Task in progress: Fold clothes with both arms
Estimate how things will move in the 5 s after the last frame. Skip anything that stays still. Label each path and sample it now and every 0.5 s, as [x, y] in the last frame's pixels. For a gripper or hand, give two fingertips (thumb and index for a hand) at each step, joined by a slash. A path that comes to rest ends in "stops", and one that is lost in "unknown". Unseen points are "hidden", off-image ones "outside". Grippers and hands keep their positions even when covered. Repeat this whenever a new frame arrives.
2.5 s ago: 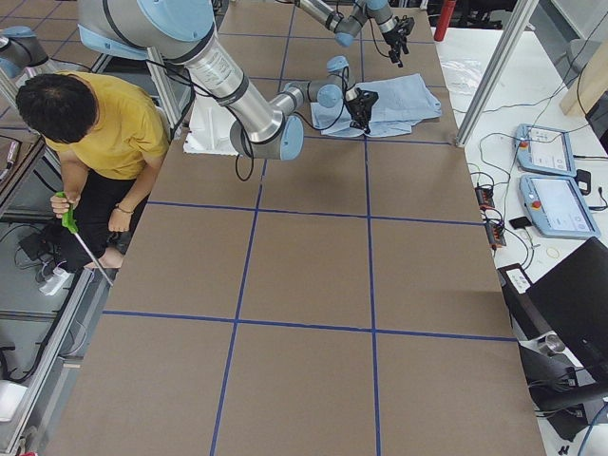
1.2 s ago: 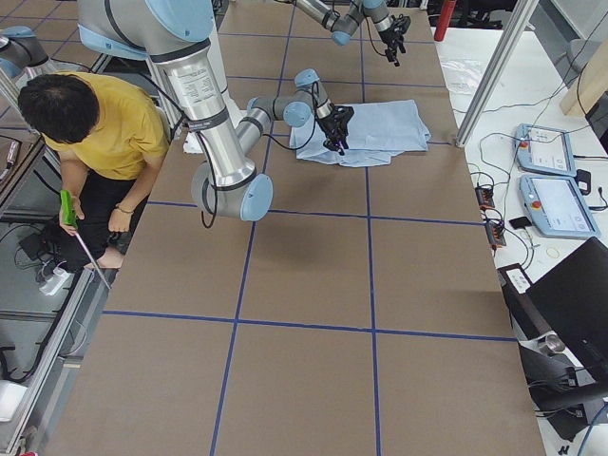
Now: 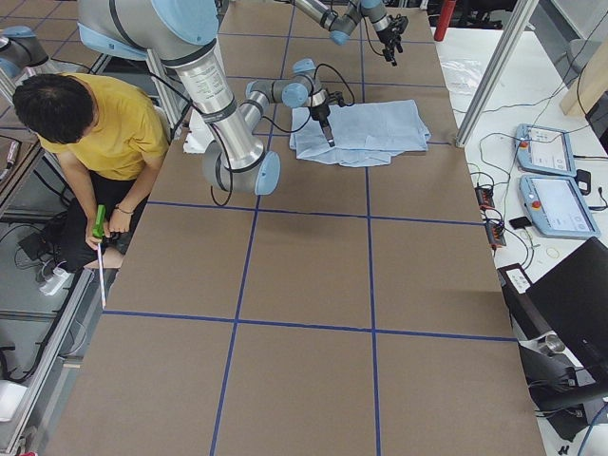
robot's left gripper: [401, 54]/[395, 66] [400, 54]/[394, 66] [400, 54]/[394, 66] [400, 54]/[394, 66] [394, 57]/[389, 67] [353, 75]/[350, 81] [312, 97]/[310, 105] [305, 104]/[303, 113] [303, 107]/[302, 114] [300, 110]/[299, 115] [301, 112]/[301, 112]
robot's right gripper: [329, 137]/[333, 146] [328, 143]/[332, 151] [332, 149]/[336, 156] [335, 168]/[342, 176] [331, 156]/[334, 169] [331, 132]/[329, 151] [329, 131]/[327, 150] [328, 132]/[326, 150] [327, 132]/[325, 151] [326, 133]/[323, 152] [317, 132]/[311, 149]

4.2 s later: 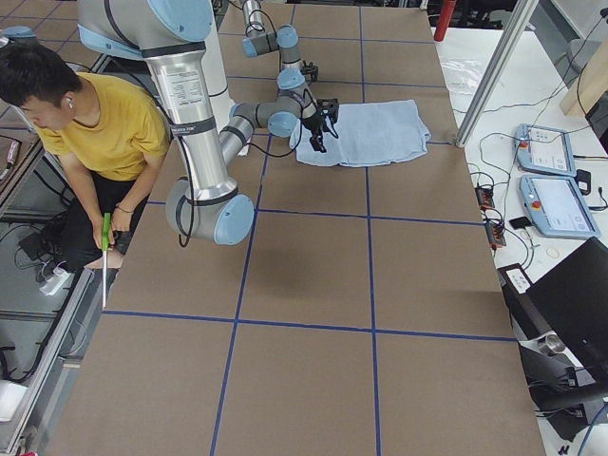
light blue shirt: [359, 133] [359, 133] [359, 133] [359, 133] [359, 133] [359, 133] [360, 133] [361, 133] [360, 133] [348, 130] [331, 127]
hand on the left: [112, 241]/[105, 247] [112, 241]/[103, 247] [112, 242]/[103, 247] [113, 242]/[104, 247] [111, 238]/[103, 247] [109, 235]/[102, 246] [119, 214]/[114, 224] [133, 186]/[132, 195] [135, 164]/[136, 173] [130, 155]/[133, 165] [130, 156]/[134, 167]
hand on the right: [112, 227]/[117, 232] [112, 227]/[117, 232] [112, 227]/[117, 232] [112, 228]/[117, 233] [112, 230]/[115, 236] [112, 231]/[114, 238] [114, 236]/[114, 244] [117, 241]/[114, 251] [120, 245]/[116, 255] stops
robot's left gripper: [302, 108]/[300, 115] [300, 111]/[300, 114] [301, 112]/[301, 112] [301, 111]/[301, 111] [301, 110]/[301, 110] [301, 110]/[301, 110] [301, 110]/[301, 110] [301, 109]/[301, 109] [301, 108]/[301, 108] [292, 94]/[292, 94] [279, 71]/[279, 71]
robot's right gripper: [327, 133]/[324, 151] [325, 133]/[321, 152] [313, 132]/[305, 148] [300, 135]/[289, 147] [300, 138]/[289, 149] [301, 139]/[289, 149] [298, 141]/[295, 144] [299, 142]/[298, 143] [302, 138]/[302, 138] [290, 121]/[290, 121] [284, 110]/[284, 110]

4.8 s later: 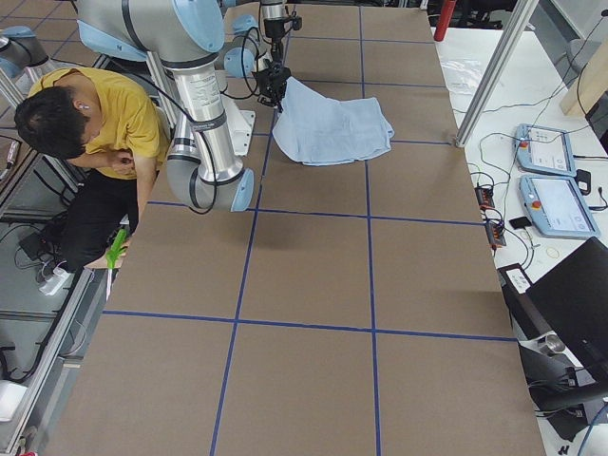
light blue shirt: [329, 126] [336, 127] [342, 129] [348, 129] [352, 128] stops
robot's left gripper: [280, 74]/[280, 74] [295, 77]/[295, 77] [339, 79]/[339, 79] [372, 89]/[372, 89] [379, 93]/[379, 96] [381, 85]/[379, 95] [376, 87]/[373, 99] [382, 94]/[379, 107] [399, 78]/[397, 92] [400, 55]/[396, 68] [384, 15]/[374, 27]
robot's right gripper: [281, 112]/[281, 112] [304, 105]/[304, 105] [342, 112]/[342, 112] [369, 115]/[369, 115] [381, 118]/[381, 119] [392, 106]/[385, 120] [393, 116]/[387, 132] [394, 117]/[387, 134] [396, 118]/[389, 134] [399, 133]/[395, 150] [394, 181]/[400, 201]

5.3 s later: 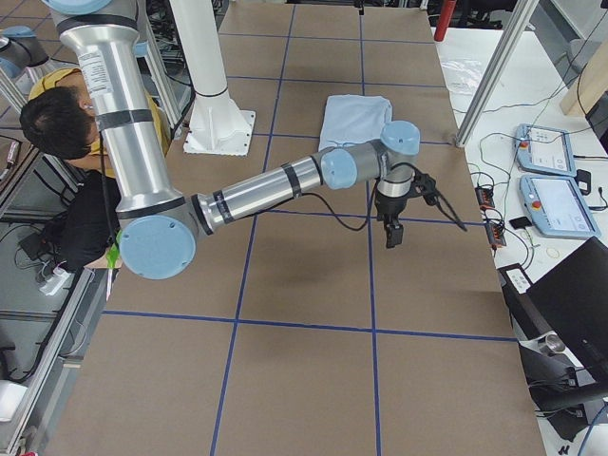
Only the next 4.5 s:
hand on the left: outside [131, 155]/[135, 165] [131, 154]/[135, 165] [131, 154]/[135, 165] [131, 154]/[135, 165] [131, 155]/[135, 164] [128, 160]/[130, 169] [126, 164]/[124, 173] [129, 160]/[131, 170] [132, 157]/[136, 167]
robot's left gripper: [370, 5]/[361, 16] outside/[350, 5] outside/[335, 1] outside outside stops
robot's right gripper: [380, 222]/[388, 247] [321, 290]/[324, 323] [310, 294]/[311, 328] stops

